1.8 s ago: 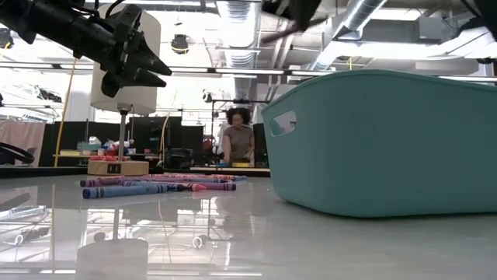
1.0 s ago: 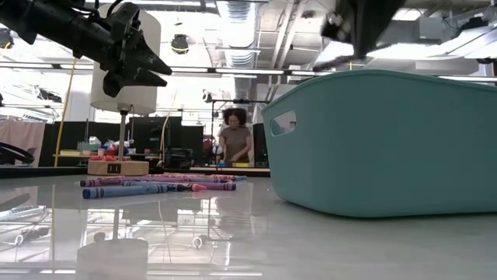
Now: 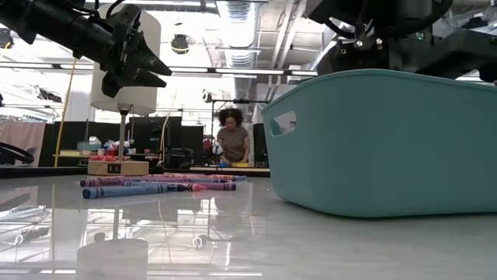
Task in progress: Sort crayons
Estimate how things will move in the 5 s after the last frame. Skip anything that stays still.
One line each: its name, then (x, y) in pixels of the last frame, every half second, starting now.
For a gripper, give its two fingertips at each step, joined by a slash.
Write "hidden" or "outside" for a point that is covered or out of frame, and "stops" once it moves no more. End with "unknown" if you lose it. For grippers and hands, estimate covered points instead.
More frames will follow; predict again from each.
blue crayon: (231, 178) (231, 178) (231, 178) (231, 178) (231, 178) (231, 178) (235, 178) (248, 179) (250, 179) hidden hidden
robot's left gripper: (166, 84)/(170, 74) (166, 84)/(170, 74) (166, 83)/(170, 73) (165, 85)/(170, 75) (163, 89)/(168, 80) stops
robot's right gripper: (395, 196)/(392, 196) (398, 195)/(388, 195) (300, 56)/(298, 60) (251, 76)/(253, 77) (230, 138)/(239, 139) (232, 167)/(244, 166) (234, 173)/(246, 172) (242, 187)/(249, 186) (247, 177)/(247, 177) (283, 101)/(283, 101) (349, 118)/(349, 118)

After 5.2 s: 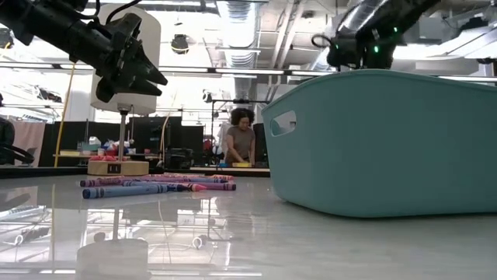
robot's left gripper: (161, 92)/(166, 83) (161, 92)/(166, 84) (160, 93)/(166, 85) (159, 93)/(165, 85) (158, 93)/(165, 85) (158, 93)/(165, 85) (156, 98)/(162, 90) stops
robot's right gripper: (359, 139)/(359, 139) (371, 163)/(371, 163) (369, 183)/(371, 182) (361, 163)/(367, 162) (306, 101)/(312, 103) (248, 122)/(255, 123) (221, 156)/(234, 156) (218, 163)/(230, 162) (218, 170)/(231, 169) (218, 180)/(227, 179) (224, 176)/(224, 176)

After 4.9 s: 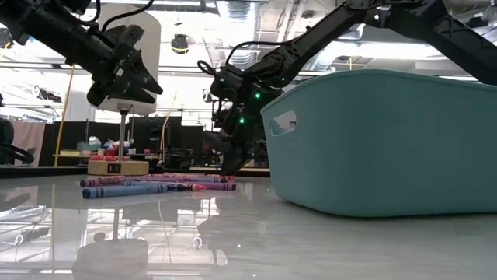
robot's right gripper: (224, 180)/(225, 179) (235, 132)/(235, 132) (331, 108)/(331, 108) (368, 133)/(368, 133) (378, 156)/(378, 156) (370, 161)/(370, 161) (374, 177)/(374, 177) (378, 180)/(374, 178) (347, 138)/(343, 136) (270, 81)/(270, 82) (207, 127)/(210, 124)

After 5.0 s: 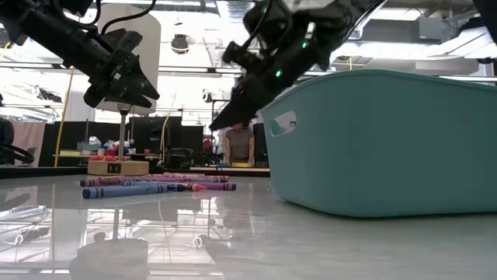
blue crayon: (205, 180) (205, 180) (210, 172) (215, 163) (251, 122) (285, 85) hidden hidden hidden hidden hidden
robot's right gripper: (207, 127)/(210, 124) (189, 173)/(194, 169) (203, 190)/(205, 189) (207, 183)/(207, 183) (235, 112)/(235, 112) (317, 93)/(317, 93) (354, 140)/(354, 140) (371, 168)/(372, 168) (375, 170)/(377, 169) (371, 169)/(374, 168) (307, 122)/(309, 122)

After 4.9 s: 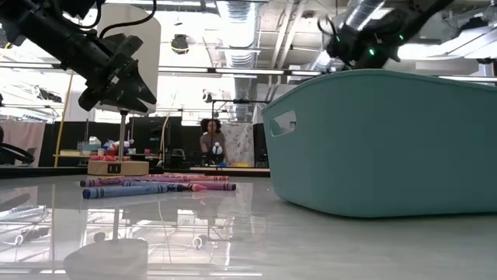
salmon pink crayon: (209, 178) (209, 178) (209, 178) (209, 178) (208, 178) (203, 178) stops
robot's right gripper: (323, 133)/(325, 133) (253, 119)/(256, 118) (220, 165)/(223, 162) (212, 165)/(216, 160) (202, 178)/(207, 172) (192, 184)/(197, 179) (181, 155)/(187, 154) (185, 163)/(193, 161) (187, 165)/(194, 164) (187, 180)/(194, 178) (195, 185)/(197, 184)

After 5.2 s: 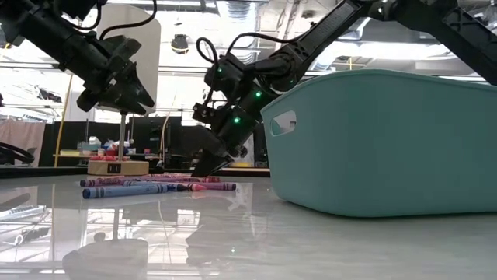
salmon pink crayon: (200, 179) (237, 103) (301, 83) (306, 79) (196, 48) hidden hidden hidden (6, 44) (1, 76) hidden
robot's left gripper: (146, 111)/(153, 104) (145, 112)/(152, 106) (145, 113)/(152, 106) (145, 113)/(152, 106) (145, 112)/(153, 105) (147, 111)/(154, 103) (147, 112)/(154, 104) (147, 111)/(154, 105) (148, 104)/(155, 97) stops
robot's right gripper: (195, 183)/(195, 183) (230, 107)/(230, 107) (300, 82)/(300, 82) (314, 99)/(314, 99) (196, 48)/(196, 48) outside outside outside outside outside outside

